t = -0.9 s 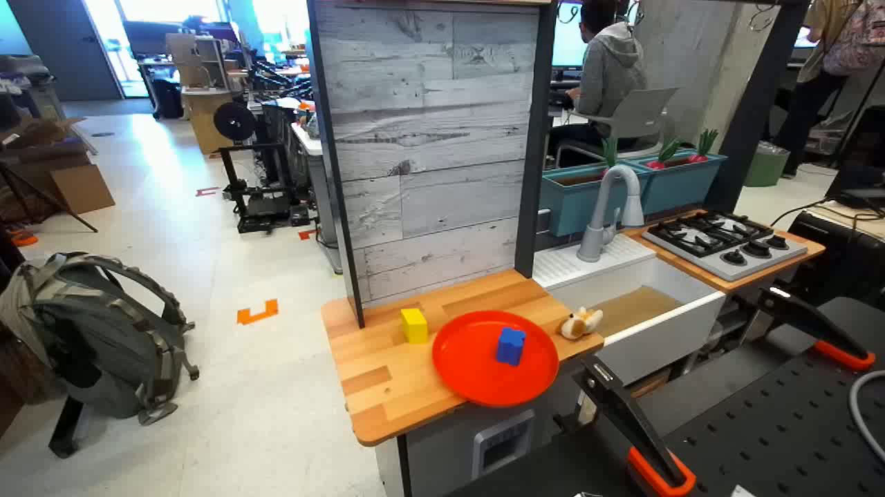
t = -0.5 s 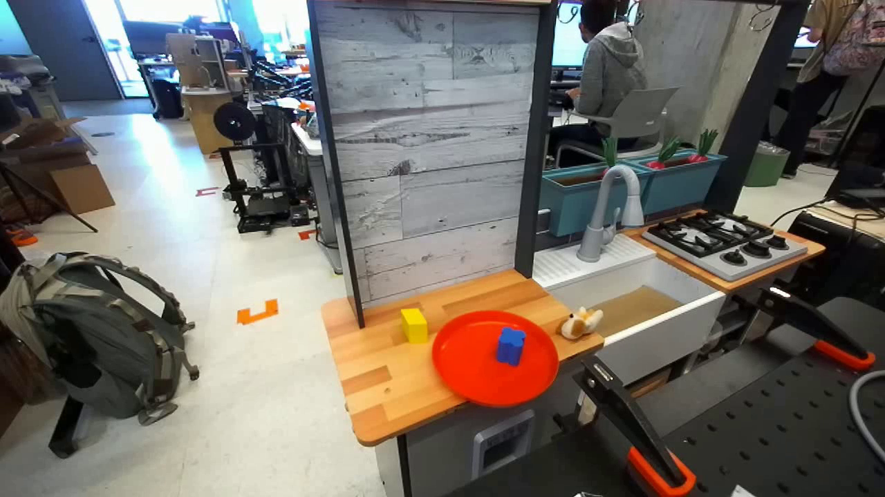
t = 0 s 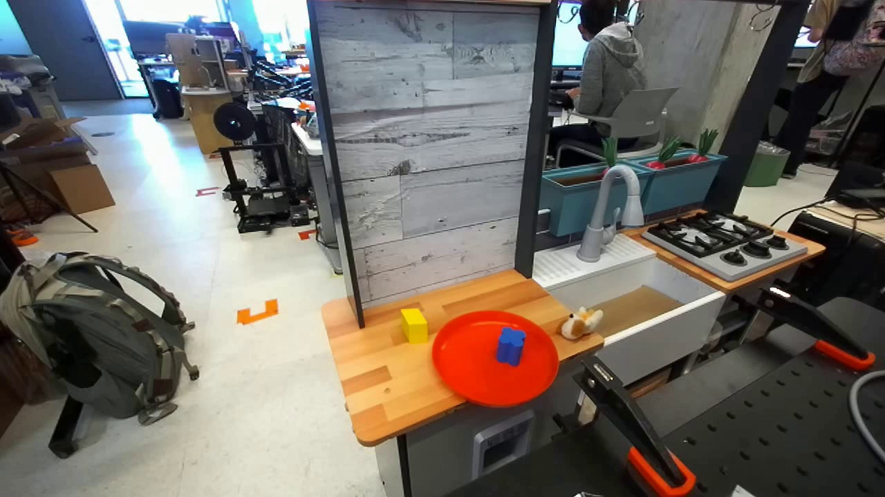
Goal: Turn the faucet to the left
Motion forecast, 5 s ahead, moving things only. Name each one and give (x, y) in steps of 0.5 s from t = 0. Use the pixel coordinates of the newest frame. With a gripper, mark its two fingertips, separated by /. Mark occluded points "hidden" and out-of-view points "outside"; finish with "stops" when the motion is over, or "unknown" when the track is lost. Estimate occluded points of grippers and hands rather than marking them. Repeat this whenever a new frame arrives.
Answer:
gray toy faucet: (610, 211) (610, 211) (610, 211) (610, 211) (610, 211) (610, 211) (607, 212) (599, 214) (595, 214) stops
gripper: outside/(839, 40) (736, 98)/(684, 99) (682, 157)/(638, 160) (665, 178)/(623, 180) (652, 185)/(614, 186) (640, 196)/(625, 196) (635, 198)/(623, 198) (612, 200)/(600, 197) (601, 198)/(589, 194) (596, 196)/(583, 191) (589, 195)/(553, 181)

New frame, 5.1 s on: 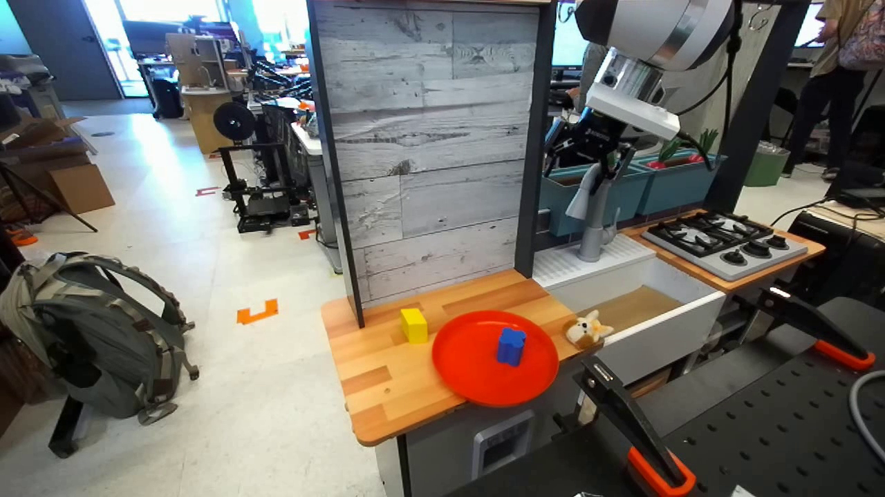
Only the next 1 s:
gripper: (589, 194)/(548, 179) (599, 198)/(557, 184) (638, 210)/(595, 200)

